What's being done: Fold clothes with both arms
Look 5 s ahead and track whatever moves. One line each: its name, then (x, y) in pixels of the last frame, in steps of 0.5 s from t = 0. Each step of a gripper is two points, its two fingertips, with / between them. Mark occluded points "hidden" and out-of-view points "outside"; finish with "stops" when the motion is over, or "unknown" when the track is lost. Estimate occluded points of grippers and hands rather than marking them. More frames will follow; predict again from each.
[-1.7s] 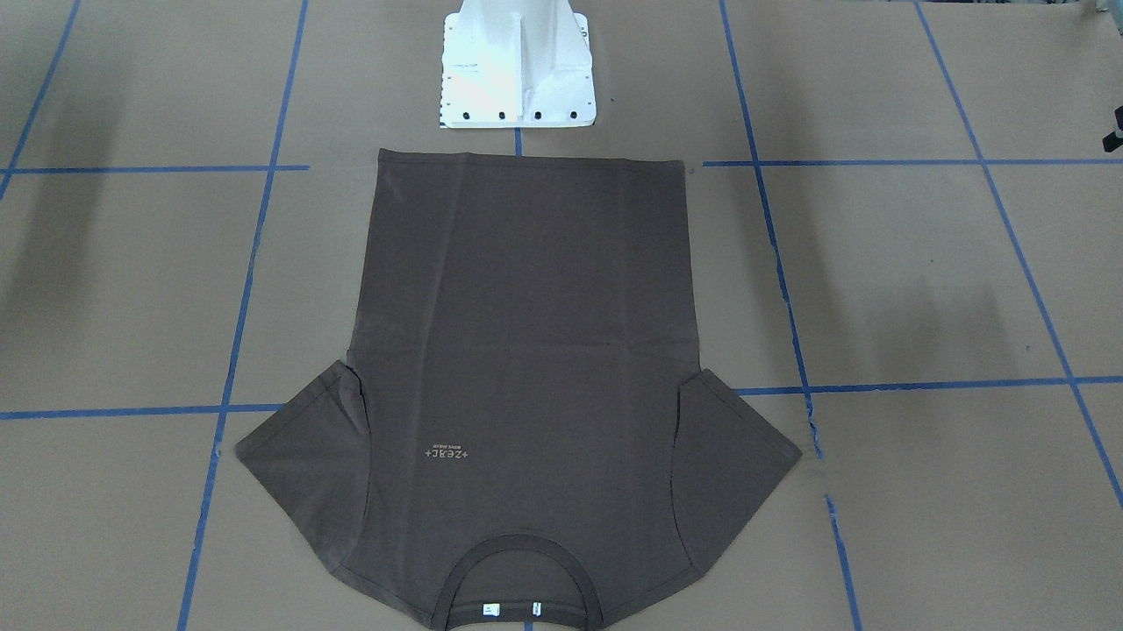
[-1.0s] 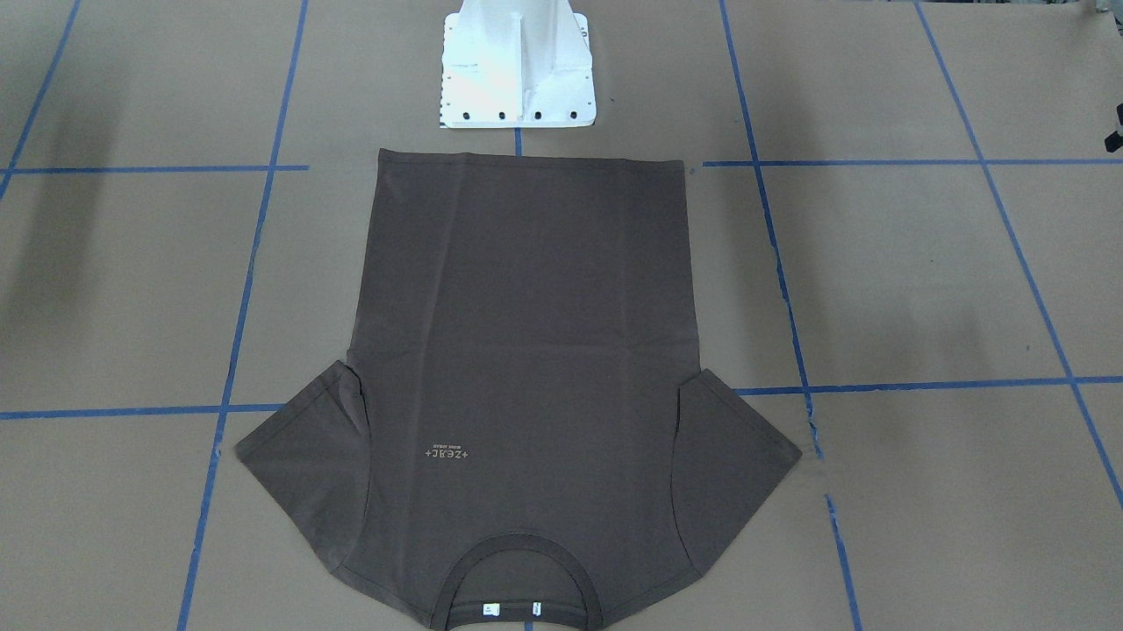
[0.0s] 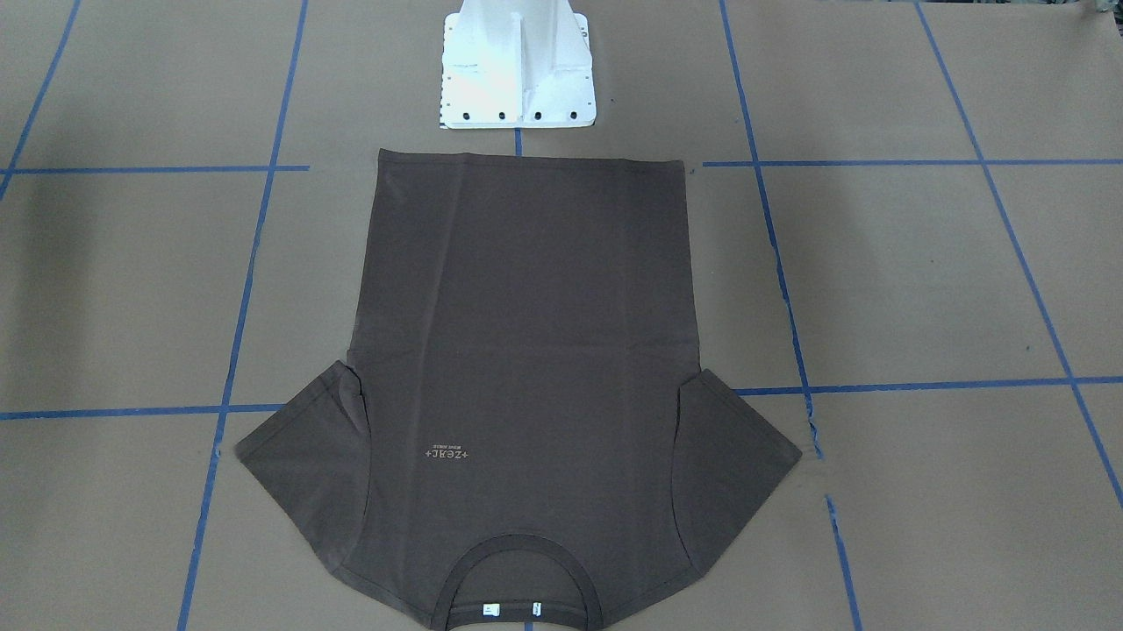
robot's left gripper: outside outside outside/(1078, 288) stops
robot's right gripper: outside (24, 395)/outside (218, 467)/(154, 473) (268, 459)/(222, 463) (272, 456)/(228, 459) (272, 455)/(228, 458) (272, 456)/(233, 458) (265, 457)/(264, 457) (304, 445)/(304, 445) (381, 455)/(379, 455) (410, 457)/(408, 456)

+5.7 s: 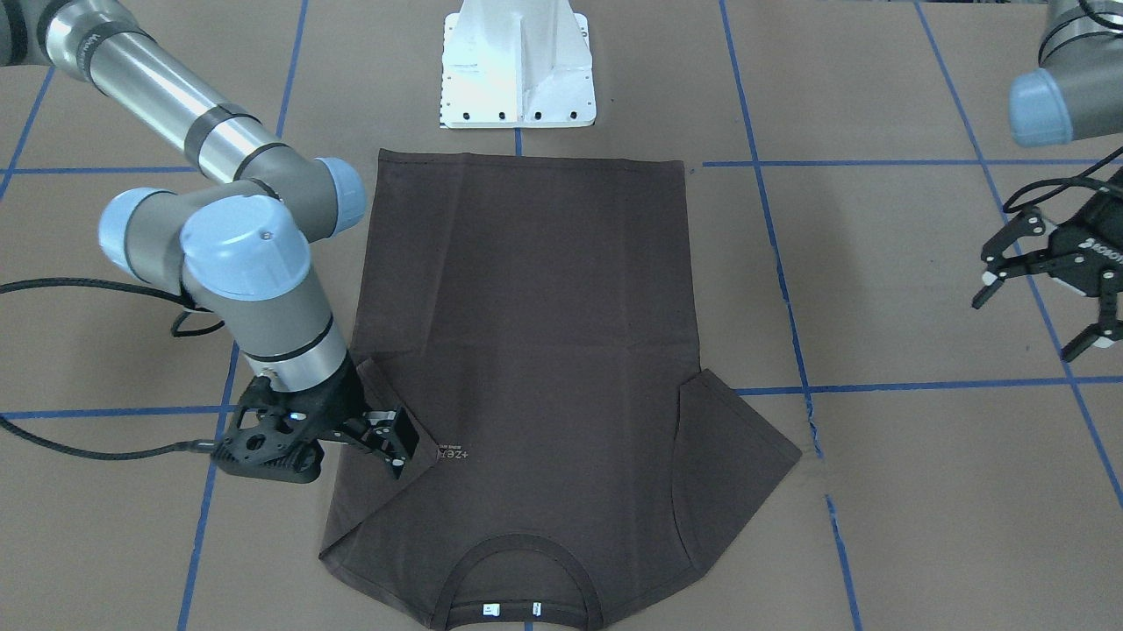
robot's left gripper: (1064, 358)/(980, 310) (930, 395)/(855, 369) (876, 421)/(820, 415) (824, 448)/(782, 449) (811, 453)/(771, 454) (810, 455)/(770, 454) (810, 456)/(773, 455) (805, 454)/(772, 453) (786, 455)/(784, 455) (760, 454)/(759, 454) (709, 437)/(708, 437)
robot's right gripper: (396, 471)/(324, 463) (193, 481)/(109, 487) (48, 443)/outside (36, 431)/outside stops

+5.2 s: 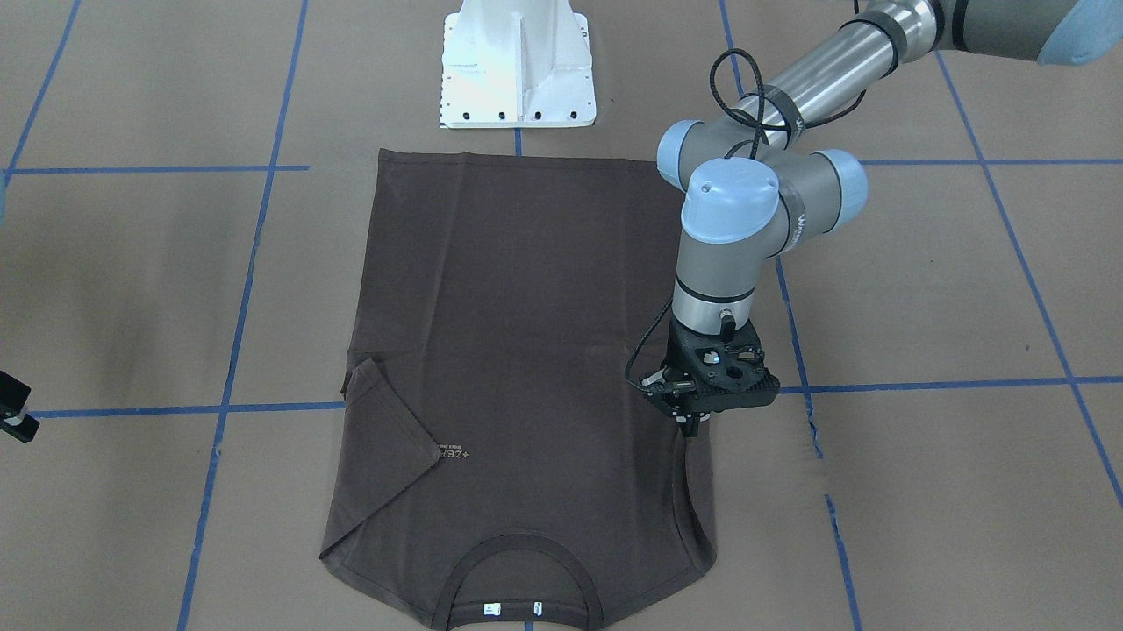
robot's left gripper: (691, 434)/(690, 434) (672, 438)/(671, 438) (679, 412)/(630, 408) (691, 345)/(621, 330) (691, 269)/(630, 254) (677, 200)/(647, 198) (688, 176)/(661, 177) (683, 168)/(656, 169) (683, 168)/(658, 169) (675, 169)/(664, 169) (665, 166)/(664, 166)
robot's right gripper: (32, 434)/outside (35, 435)/outside (119, 404)/(40, 415) (317, 275)/(253, 276) (410, 168)/(356, 164) (418, 142)/(370, 138) stops

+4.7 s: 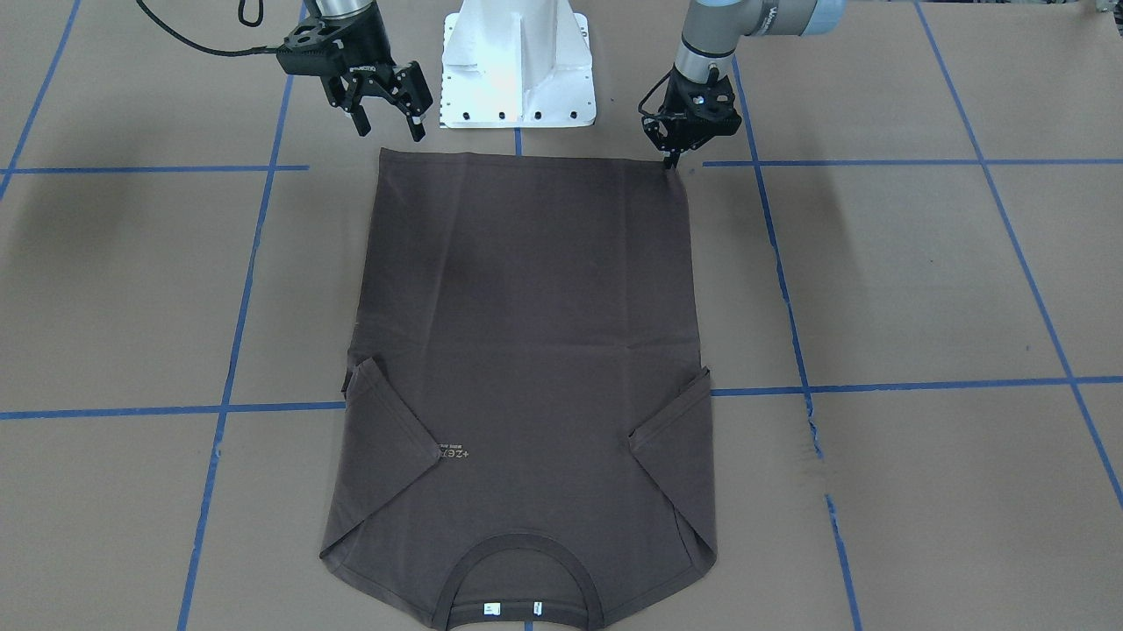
dark brown T-shirt: (525, 396) (525, 396) (525, 396) (525, 396) (525, 396) (525, 396) (529, 363) (532, 325) (534, 276) (541, 297) (546, 333)
robot's left gripper: (668, 168)/(667, 168) (660, 162)/(659, 162) (654, 156)/(653, 156) (653, 154)/(652, 153) (652, 152)/(652, 152) (652, 151)/(651, 151) (647, 138)/(646, 138) (640, 29)/(639, 29) (657, 14)/(656, 13) (702, 126)/(700, 126) (710, 255)/(709, 255)
robot's right gripper: (419, 141)/(369, 136) (417, 152)/(375, 146) (411, 153)/(379, 149) (404, 156)/(374, 152) (401, 161)/(374, 157) (394, 161)/(387, 160) (390, 154)/(388, 154) (365, 68)/(364, 68) (358, 44)/(356, 44) (358, 141)/(356, 141) (353, 270)/(352, 269)

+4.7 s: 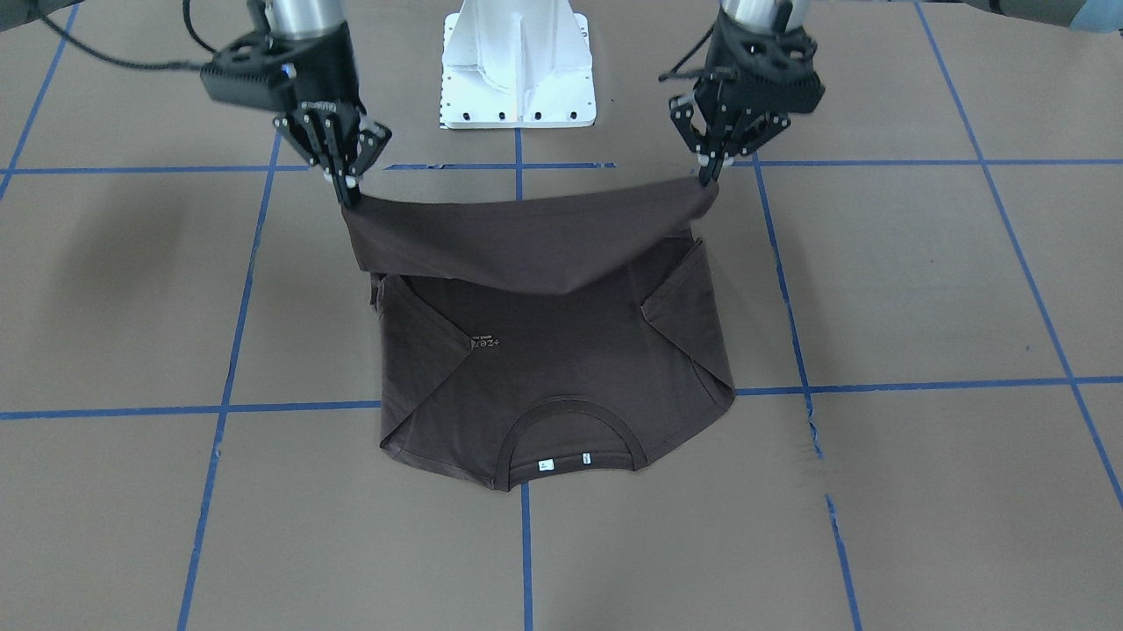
dark brown T-shirt: (546, 328) (546, 339) (547, 350) (547, 352) (547, 352) (547, 352) (547, 352) (547, 352) (547, 352) (578, 370) (611, 388)
robot's left gripper: (708, 185)/(706, 185) (716, 311)/(715, 311) (716, 384)/(715, 384) (718, 395)/(717, 395) (746, 381)/(716, 377) (768, 298)/(710, 289) (717, 258)/(681, 256) (705, 250)/(671, 248) (692, 249)/(677, 248) (702, 260)/(701, 260) (796, 368)/(795, 368)
robot's right gripper: (353, 204)/(351, 204) (370, 319)/(368, 318) (370, 382)/(368, 381) (360, 396)/(359, 395) (368, 402)/(343, 396) (384, 392)/(317, 381) stops

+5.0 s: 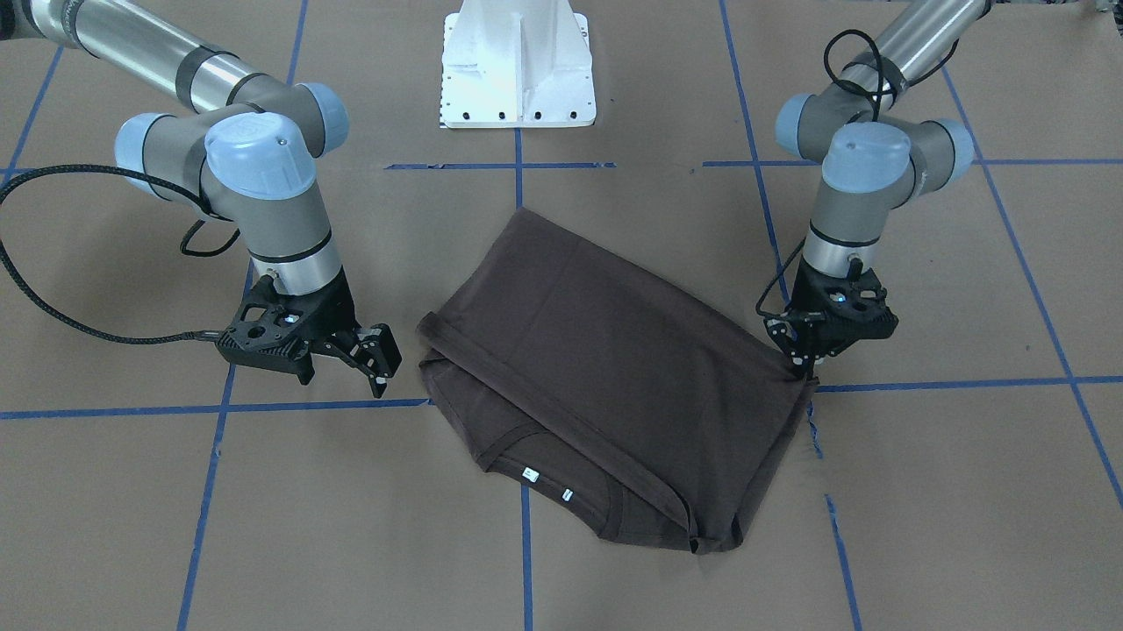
dark brown T-shirt: (612, 389) (631, 410) (650, 430) (669, 451) (670, 452) (670, 452) (670, 452) (670, 451) (646, 436) (595, 404) (543, 373)
robot's left gripper: (799, 374)/(798, 374) (845, 544)/(843, 544) (867, 558)/(837, 557) (887, 519)/(810, 506) (883, 511)/(806, 498) (876, 507)/(801, 495) (877, 505)/(802, 494) (876, 505)/(801, 493) (857, 498)/(783, 484) (836, 490)/(764, 475) (822, 484)/(750, 468)
robot's right gripper: (379, 393)/(313, 381) (380, 390)/(313, 379) (393, 384)/(327, 373) (456, 392)/(396, 378) (525, 413)/(475, 401) (530, 408)/(484, 398) (528, 406)/(493, 398) (514, 402)/(513, 402) (496, 368)/(495, 368) (431, 288)/(430, 288) (396, 265)/(395, 265)

